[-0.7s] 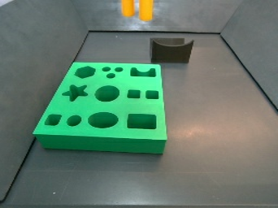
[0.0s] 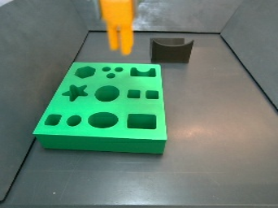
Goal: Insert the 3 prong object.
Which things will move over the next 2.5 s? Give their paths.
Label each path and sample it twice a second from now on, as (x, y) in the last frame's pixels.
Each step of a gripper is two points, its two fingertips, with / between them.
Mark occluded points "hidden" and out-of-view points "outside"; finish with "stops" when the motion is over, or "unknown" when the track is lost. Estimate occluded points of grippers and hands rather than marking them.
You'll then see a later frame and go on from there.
orange three-prong peg: (118, 20) (110, 42) (108, 46) (108, 48) (108, 54) (107, 60)
robot gripper: (99, 19)/(135, 18) (95, 40)/(124, 43) (95, 44)/(119, 49) (95, 46)/(119, 51) (95, 52)/(119, 57) (95, 59)/(119, 65)

